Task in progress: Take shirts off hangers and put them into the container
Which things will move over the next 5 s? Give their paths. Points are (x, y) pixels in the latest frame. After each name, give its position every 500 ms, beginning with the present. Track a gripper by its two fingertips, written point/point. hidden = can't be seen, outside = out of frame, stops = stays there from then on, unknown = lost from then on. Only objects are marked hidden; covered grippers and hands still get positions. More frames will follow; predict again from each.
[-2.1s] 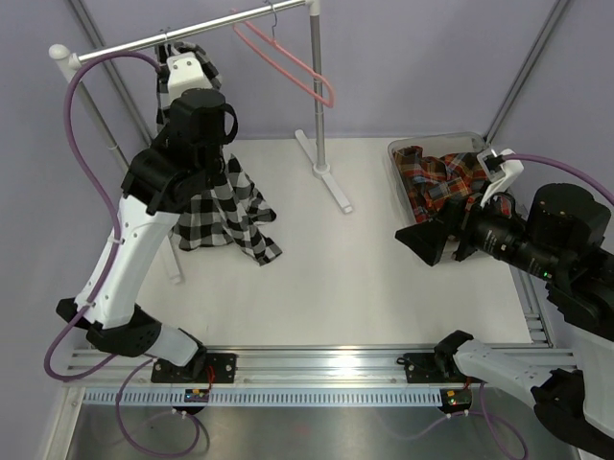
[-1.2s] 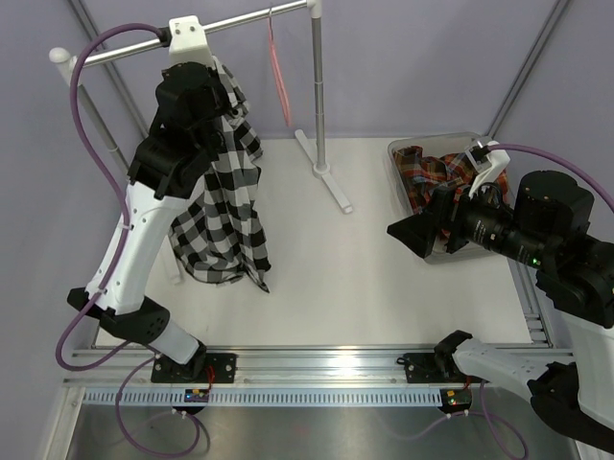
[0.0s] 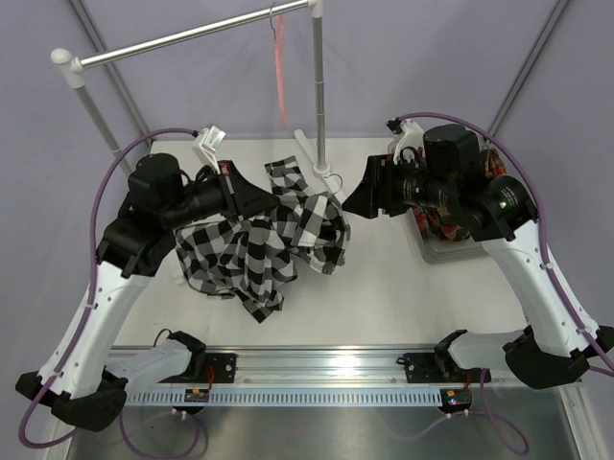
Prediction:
black and white checked shirt: (261, 240) (333, 243) (338, 243) (338, 243) (336, 245) (339, 245) (343, 242) (347, 241) (347, 243) (336, 252) (359, 260)
cream hanger: (311, 213) (359, 212) (365, 214) (366, 213) (363, 211) (370, 207) (371, 206) (372, 207) (402, 207) (420, 220) (384, 204)
robot's left gripper: (278, 198)/(279, 198) (305, 174)/(306, 174) (306, 176)/(306, 176) (305, 176)/(305, 176) (302, 176)/(304, 177) (287, 192)/(292, 196) (287, 203)/(294, 206) (292, 204)/(292, 204) (282, 191)/(282, 191) (231, 136)/(231, 136) (264, 189)/(264, 189)
robot's right gripper: (344, 206)/(363, 202) (347, 200)/(358, 199) (369, 193)/(381, 192) (374, 196)/(382, 196) (375, 192)/(375, 192) (385, 186)/(385, 186) (387, 181)/(387, 181) (388, 182)/(388, 182) (420, 190)/(420, 190) (439, 202)/(439, 202) (405, 178)/(405, 178)

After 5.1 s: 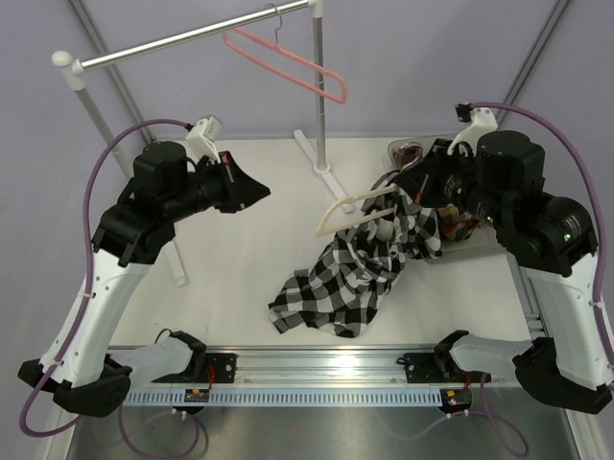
black and white checked shirt: (363, 261) (357, 261) (352, 261) (349, 261) (349, 261) (350, 261) (347, 264) stops
cream hanger: (378, 201) (362, 198) (346, 194) (338, 192) (341, 192) (343, 194) (332, 203) (314, 212) (307, 216) (303, 217) (269, 225)
robot's left gripper: (269, 189)/(269, 189) (283, 165)/(284, 166) (293, 185)/(297, 187) (292, 194)/(296, 197) (292, 197)/(297, 200) (296, 205)/(299, 207) (284, 207)/(284, 207) (263, 218)/(264, 218) (253, 221)/(254, 221) (250, 221)/(250, 221) (221, 244)/(221, 244)
robot's right gripper: (398, 177)/(398, 177) (360, 180)/(360, 180) (347, 167)/(347, 167) (352, 176)/(352, 176) (358, 177)/(358, 177) (350, 166)/(350, 166) (342, 169)/(359, 168) (349, 214)/(381, 203) (332, 230)/(359, 221) (330, 219)/(336, 217) (359, 207)/(366, 206)

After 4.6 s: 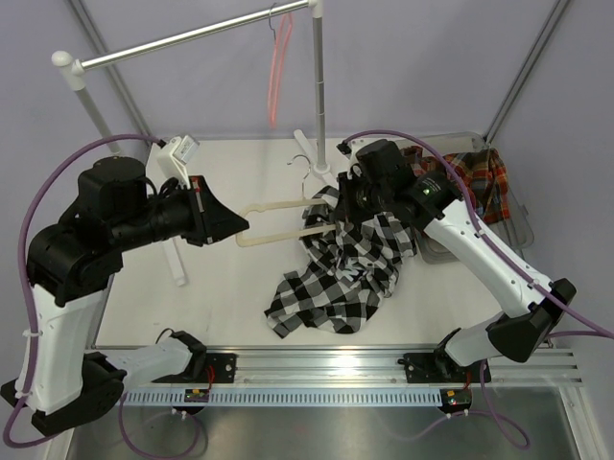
cream hanger: (301, 218) (257, 228) (230, 193) (211, 130) (212, 89) (211, 77) (211, 88) (211, 99) (200, 76) (220, 88) (204, 84)
robot's left gripper: (246, 223)/(247, 223) (206, 245)/(206, 245) (204, 197)/(205, 197) (202, 132)/(203, 131) (202, 94)/(203, 94) (197, 92)/(197, 92) (190, 100)/(190, 100) (193, 117)/(194, 117) (200, 145)/(216, 142) (204, 166)/(233, 159) (204, 189)/(228, 181)
robot's right gripper: (337, 216)/(337, 216) (357, 206)/(381, 202) (391, 167)/(424, 163) (403, 195)/(436, 190) (405, 205)/(437, 200) (401, 204)/(432, 198) (397, 203)/(428, 197) (396, 205)/(426, 199) (375, 206)/(412, 199) (343, 235)/(376, 231) (346, 248)/(377, 241)

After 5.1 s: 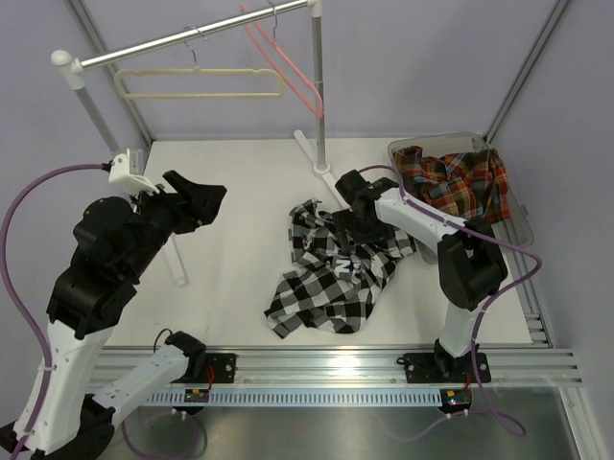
black and white checked shirt: (338, 269) (335, 268) (369, 91) (458, 77) (462, 106) (497, 87) (498, 102) (470, 158) (467, 175) (459, 179) (455, 193)
cream hanger: (200, 82) (220, 78) (208, 84) (211, 83) (201, 87) (214, 90) (220, 87) (218, 86) (213, 87) (216, 84) (218, 84)
pink hanger: (283, 61) (288, 69) (289, 59) (289, 61) (260, 74) (257, 77) (261, 74) (258, 71) (253, 67) (257, 73) (262, 72)
robot's left gripper: (201, 193)/(224, 187) (202, 204)/(225, 197) (204, 212)/(227, 206) (215, 222)/(236, 217) (218, 227)/(238, 222) (221, 231)/(241, 226) (224, 233)/(244, 229) stops
robot's right gripper: (351, 253)/(381, 246) (358, 255)/(358, 255) (397, 72)/(397, 72) (510, 25)/(510, 25) (516, 41)/(516, 41) (586, 6)/(586, 6) (542, 54)/(542, 54) (487, 136)/(487, 136) (494, 141)/(494, 141) (477, 162)/(477, 162) (459, 207)/(459, 207)

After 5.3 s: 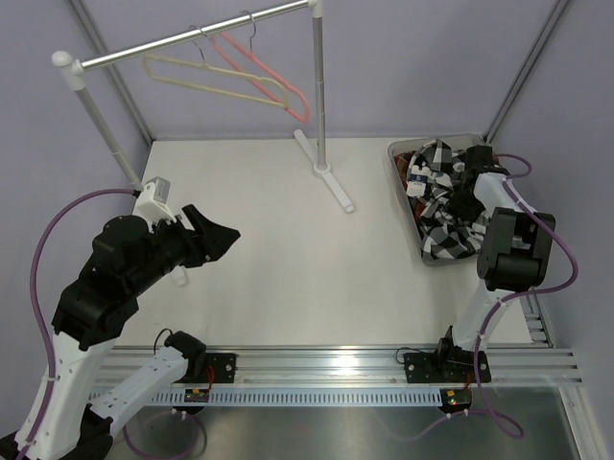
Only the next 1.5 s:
robot's left gripper: (219, 236)/(238, 232) (223, 238)/(246, 232) (223, 253)/(252, 247) (202, 254)/(232, 246)
robot's right gripper: (455, 216)/(459, 219) (457, 181)/(487, 198) (392, 186)/(426, 194) (346, 241)/(376, 240)

